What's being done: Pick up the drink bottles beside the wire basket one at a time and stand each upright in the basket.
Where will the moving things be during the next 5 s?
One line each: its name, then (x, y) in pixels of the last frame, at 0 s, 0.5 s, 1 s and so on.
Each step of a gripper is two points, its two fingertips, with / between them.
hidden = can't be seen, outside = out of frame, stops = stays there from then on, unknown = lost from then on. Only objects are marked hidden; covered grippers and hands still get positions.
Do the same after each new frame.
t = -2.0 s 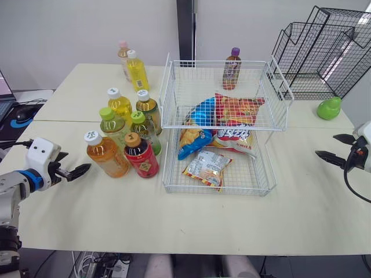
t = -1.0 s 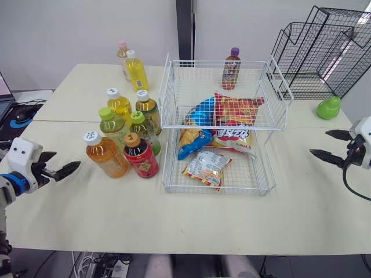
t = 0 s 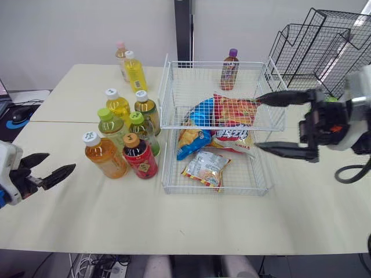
orange drink bottle with white cap: (106, 156) (114, 153) (110, 154) (109, 155) (91, 120) (123, 45) (224, 28) (261, 59) (261, 65) (259, 65) (262, 67)
pale green bottle with green cap: (115, 133) (123, 130) (120, 130) (120, 130) (121, 129) (123, 127) (122, 127) (121, 127) (122, 127) hidden hidden
yellow lemon drink bottle with white cap: (119, 112) (128, 109) (124, 110) (124, 110) (126, 108) (128, 106) (127, 105) (126, 106) (127, 106) (127, 107) (131, 107)
red-labelled dark drink bottle: (140, 158) (146, 155) (143, 156) (144, 155) (145, 155) (148, 153) (147, 153) hidden hidden (147, 154) (150, 153)
green tea bottle with marked green cap: (144, 135) (151, 133) (148, 133) (148, 133) (149, 132) (152, 131) (152, 130) hidden hidden (151, 131) (154, 131)
amber tea bottle with dark green label: (147, 114) (154, 112) (152, 113) (152, 113) (153, 112) (156, 110) (156, 109) hidden hidden (154, 111) (158, 110)
left gripper: (50, 154)/(76, 164) (66, 135)/(98, 140) (86, 127)/(113, 130) (95, 129)/(112, 131) (82, 84)/(95, 89) (58, 16)/(71, 24) outside (276, 18)/(288, 27) (265, 19)/(280, 33) (197, 13)/(215, 31) (153, 53)/(174, 65)
right gripper: (256, 100)/(254, 144) (235, 120)/(239, 162) (235, 120)/(240, 163) (236, 119)/(241, 161) (249, 110)/(250, 152) (280, 99)/(270, 140) (305, 96)/(281, 130) (319, 93)/(284, 120) (312, 99)/(279, 127) (285, 109)/(262, 146) (269, 116)/(252, 156)

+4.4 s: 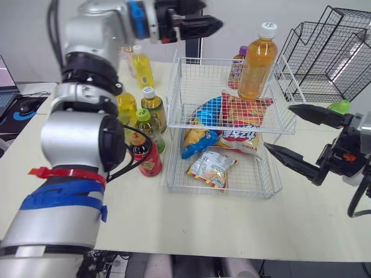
orange drink bottle with white cap: (258, 65) (261, 67) (265, 68) (266, 69) (265, 68) (270, 69) (270, 68) (264, 66) (264, 67) stops
pale green bottle with green cap: hidden hidden (130, 126) (130, 126) (128, 126) (137, 67) (183, 20) (239, 43) (236, 58) (235, 64) (238, 65)
yellow lemon drink bottle with white cap: (126, 107) (130, 107) (134, 106) (135, 106) (134, 106) (137, 106) (141, 105) hidden hidden (130, 106) (134, 106)
red-labelled dark drink bottle: (146, 155) (149, 153) (152, 152) (153, 152) (152, 152) (154, 151) (154, 151) stops
green tea bottle with marked green cap: (150, 131) (153, 131) (156, 130) (157, 130) (157, 130) (159, 129) (159, 129) stops
amber tea bottle with dark green label: (154, 111) (157, 110) (161, 110) (162, 110) (161, 110) (164, 109) (163, 109) stops
left gripper: (206, 5)/(223, 24) (162, 45)/(182, 58) (117, 86)/(141, 93) (105, 102)/(126, 107) (113, 103)/(129, 106) outside outside (251, 5)/(262, 8) (246, 19)/(260, 28) (206, 6)/(223, 10) (120, 47)/(143, 58)
right gripper: (288, 107)/(264, 144) (272, 115)/(254, 154) (256, 123)/(244, 164) (250, 124)/(240, 166) (251, 122)/(241, 162) (260, 118)/(245, 154) (278, 113)/(256, 144) (296, 109)/(269, 139) (304, 108)/(275, 139) (301, 102)/(274, 133) (283, 99)/(260, 131)

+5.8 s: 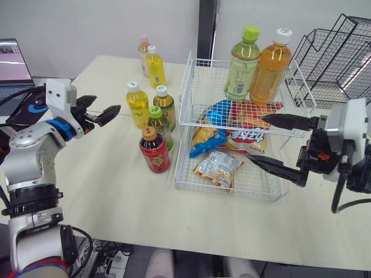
orange drink bottle with white cap: (271, 69) (267, 71) (267, 70) (267, 70) (267, 70) (270, 70) (272, 70) (265, 68) (265, 68) (265, 68) (259, 67)
pale green bottle with green cap: (242, 67) (239, 68) (239, 67) (239, 67) (239, 67) (241, 67) (243, 67) (236, 65) (237, 65) (237, 65) (231, 65)
yellow lemon drink bottle with white cap: (139, 105) (136, 107) (135, 107) (134, 107) (133, 108) (145, 58) (156, 9) (196, 31) (210, 60) (209, 61) (203, 61)
red-labelled dark drink bottle: (155, 151) (153, 151) (153, 151) (152, 151) (152, 151) (153, 151) (154, 151) (149, 152) (150, 151) (150, 152) (146, 153)
green tea bottle with marked green cap: (159, 129) (158, 130) (158, 130) (157, 130) (157, 130) (158, 129) (159, 129) (154, 130) (155, 130) (154, 130) (150, 131)
amber tea bottle with dark green label: (165, 109) (163, 110) (163, 110) (162, 110) (162, 109) (163, 109) (165, 109) (158, 109) (159, 109) (158, 109) (155, 110)
left gripper: (97, 96)/(121, 105) (101, 94)/(125, 104) (108, 91)/(129, 99) (116, 88)/(133, 93) (124, 84)/(137, 88) outside outside outside (216, 22)/(225, 32) (211, 14)/(229, 32) (172, 9)/(187, 30)
right gripper: (261, 118)/(246, 156) (256, 125)/(234, 159) (252, 123)/(229, 157) (248, 121)/(224, 155) (245, 118)/(219, 152) (270, 118)/(245, 153) (296, 117)/(272, 153) (315, 110)/(287, 144) (323, 104)/(290, 136) (324, 102)/(291, 133) (323, 100)/(291, 132)

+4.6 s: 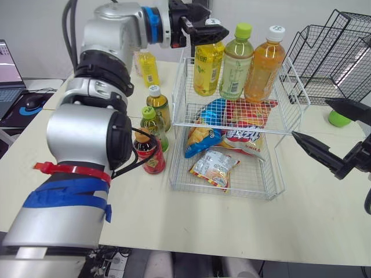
red-labelled dark drink bottle: (150, 152) (145, 153) (152, 151) (154, 151) (154, 151) (142, 142) (133, 67) (211, 60) (247, 75) (263, 88) (262, 89)
left gripper: (210, 12)/(230, 32) (163, 8)/(176, 30) (142, 84)/(163, 98) (137, 120)/(163, 129) (143, 126)/(165, 132) (134, 115)/(148, 120) (121, 22)/(134, 23) (219, 7)/(229, 15) (262, 25)/(272, 38) (281, 41)/(293, 58) (272, 24)/(287, 49)
right gripper: (325, 101)/(292, 132) (323, 100)/(291, 132) (272, 115)/(262, 156) (252, 123)/(251, 167) (253, 125)/(252, 169) (264, 118)/(260, 161) (289, 114)/(280, 155) (311, 111)/(294, 148) (325, 112)/(303, 147) (335, 115)/(310, 149) (342, 108)/(313, 142)

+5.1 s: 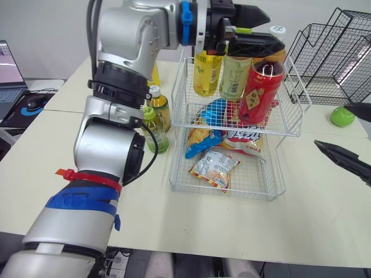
orange drink bottle with white cap: (265, 67) (259, 67) (267, 69) (267, 70) (267, 70) (269, 70) (274, 71) (272, 70) (267, 69) stops
pale green bottle with green cap: (237, 64) (231, 65) (238, 66) (239, 67) (239, 67) (241, 67) (245, 67) (244, 66) (238, 66) stops
yellow lemon drink bottle with white cap: (209, 60) (203, 61) (211, 62) (212, 62) (212, 62) (213, 62) (217, 62) (215, 61) (210, 61) stops
red-labelled dark drink bottle: (262, 89) (256, 87) (263, 89) (264, 90) (264, 90) (265, 90) (270, 90) (268, 89) (263, 89) stops
green tea bottle with marked green cap: (155, 130) (151, 131) (157, 130) (158, 130) (158, 130) (154, 126) (143, 92) (156, 39) (216, 69) (233, 81) (232, 83)
left gripper: (270, 20)/(285, 46) (201, 19)/(212, 44) (149, 81)/(164, 97) (138, 105)/(160, 115) (144, 105)/(165, 112) (148, 100)/(160, 104) (136, 59)/(149, 66) (146, 4)/(159, 7) (224, 27)/(235, 40) (247, 38)/(257, 55) (243, 34)/(251, 60)
right gripper: (344, 107)/(314, 141) (338, 94)/(308, 133) (279, 114)/(263, 156) (253, 122)/(243, 164) (254, 123)/(244, 165) (262, 120)/(250, 161) (300, 108)/(280, 149) (326, 112)/(301, 150) (326, 116)/(298, 152) (328, 114)/(298, 151) (331, 111)/(300, 148)

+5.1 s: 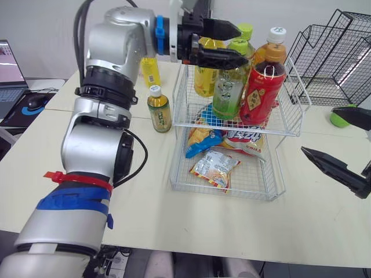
amber tea bottle with dark green label: (159, 109) (162, 109) (165, 109) (163, 109) (163, 109) (166, 111) (154, 81) (159, 39) (190, 33) (201, 54) (202, 76)
left gripper: (242, 33)/(249, 61) (186, 51)/(200, 72) (131, 69)/(151, 83) (148, 81)/(169, 89) (157, 86)/(175, 92) (162, 86)/(173, 90) (151, 48)/(163, 53) (142, 0)/(152, 3) outside (211, 6)/(219, 12) (211, 34)/(221, 47)
right gripper: (332, 110)/(301, 147) (293, 118)/(269, 158) (254, 125)/(238, 168) (241, 131)/(221, 169) (243, 128)/(221, 166) (245, 127)/(222, 164) (268, 115)/(243, 156) (282, 114)/(258, 154) (285, 112)/(259, 151) (290, 106)/(261, 143) (287, 114)/(260, 149)

